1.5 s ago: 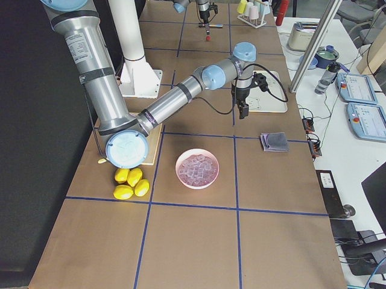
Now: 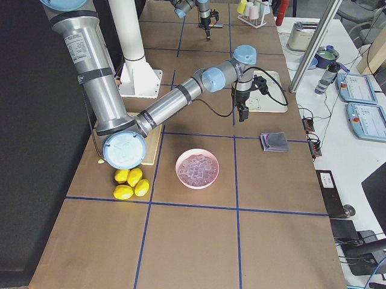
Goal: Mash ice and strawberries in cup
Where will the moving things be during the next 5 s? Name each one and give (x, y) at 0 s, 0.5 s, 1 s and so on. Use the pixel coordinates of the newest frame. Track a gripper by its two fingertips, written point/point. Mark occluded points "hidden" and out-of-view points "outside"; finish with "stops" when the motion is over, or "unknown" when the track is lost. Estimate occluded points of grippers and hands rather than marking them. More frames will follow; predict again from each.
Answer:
red strawberry: (208, 39) (208, 39) (208, 39) (208, 39) (212, 39) (217, 39) (214, 51) (210, 62) (209, 67) (208, 73) hidden
robot's left gripper: (207, 37)/(207, 42) (207, 37)/(208, 42) (208, 39)/(208, 42) (208, 39)/(208, 41) (208, 36)/(209, 38) (216, 37)/(217, 39) (213, 50)/(215, 52) (210, 65)/(212, 67) (211, 72)/(212, 74) (208, 74)/(209, 76) (206, 75)/(208, 77)
robot's right gripper: (235, 107)/(241, 121) (235, 108)/(241, 122) (235, 108)/(241, 122) (235, 107)/(241, 121) (235, 107)/(241, 122) (236, 121)/(242, 136) (228, 141)/(234, 158) (223, 153)/(229, 172) (223, 159)/(228, 179) stops

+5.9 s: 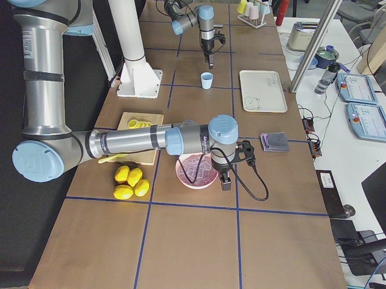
robot's left gripper: (206, 63)/(209, 69) (210, 46)/(212, 52) (214, 29)/(214, 36) (215, 14)/(213, 20) (216, 18)/(214, 23) (216, 21)/(214, 27) (215, 22)/(214, 28) stops
robot's right gripper: (219, 168)/(224, 188) (216, 180)/(219, 202) (217, 183)/(219, 206) stops

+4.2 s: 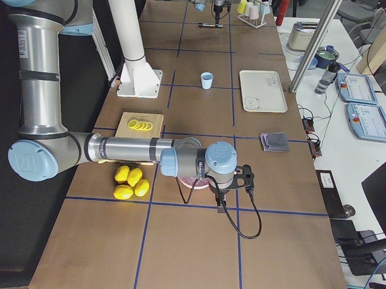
metal muddler with black tip: (210, 25) (210, 25) (210, 25) (210, 25) (210, 25) (211, 25) (211, 25) (212, 24) (214, 22) (221, 15) (225, 14)
robot's left gripper: (215, 23)/(215, 29) (215, 23)/(215, 29) (216, 25)/(215, 30) (215, 26)/(215, 31) (214, 26)/(214, 30) (215, 25)/(214, 30) (215, 25)/(214, 30) (214, 27)/(214, 29) (218, 24)/(218, 25) (227, 17)/(226, 18) (234, 10)/(234, 11)

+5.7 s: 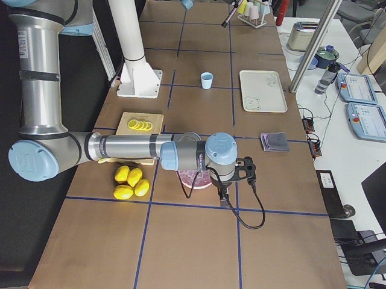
metal muddler with black tip: (232, 13) (223, 23) (214, 33) (208, 40) (207, 47) (211, 56) (211, 59) (212, 63) (212, 66) (212, 65) (212, 57)
robot's left gripper: (239, 8)/(238, 9) (230, 14)/(228, 15) (216, 29)/(214, 31) (210, 37)/(207, 39) (210, 39)/(207, 41) (214, 50)/(211, 51) (215, 55)/(212, 56) (215, 57)/(212, 59) (216, 61)/(213, 62) stops

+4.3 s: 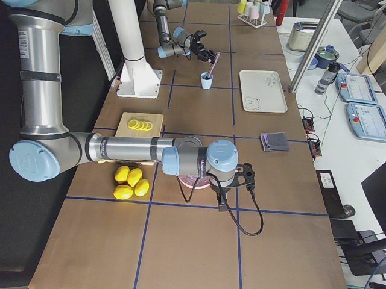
metal muddler with black tip: (212, 67) (212, 60) (212, 52) (216, 43) (222, 34) (228, 24) (223, 23) (217, 21) (212, 19) (210, 21) (209, 22)
robot's left gripper: (216, 63)/(213, 64) (216, 63)/(213, 65) (217, 52)/(214, 53) (220, 36)/(218, 36) (233, 34)/(232, 34) (234, 25)/(233, 25) (222, 19)/(223, 19) (215, 21)/(215, 22) (215, 22)/(215, 23) (215, 24)/(215, 26) (213, 27)/(213, 29)
robot's right gripper: (219, 183)/(222, 206) (219, 183)/(222, 205) (220, 181)/(223, 204) (221, 181)/(224, 203) (223, 180)/(226, 202) (224, 178)/(227, 200) (224, 178)/(227, 200) (225, 177)/(228, 199) stops

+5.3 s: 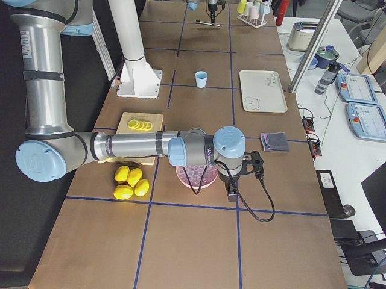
robot's left gripper: (212, 27)/(212, 28) (211, 26)/(211, 28) (212, 23)/(211, 28) (214, 17)/(213, 22) (216, 3)/(214, 8) outside stops
robot's right gripper: (227, 175)/(231, 197) (228, 174)/(232, 196) (230, 171)/(234, 193) (232, 169)/(236, 191) (230, 170)/(234, 192) (230, 173)/(233, 195) (228, 176)/(231, 198) (225, 182)/(227, 205) (220, 189)/(221, 212) stops

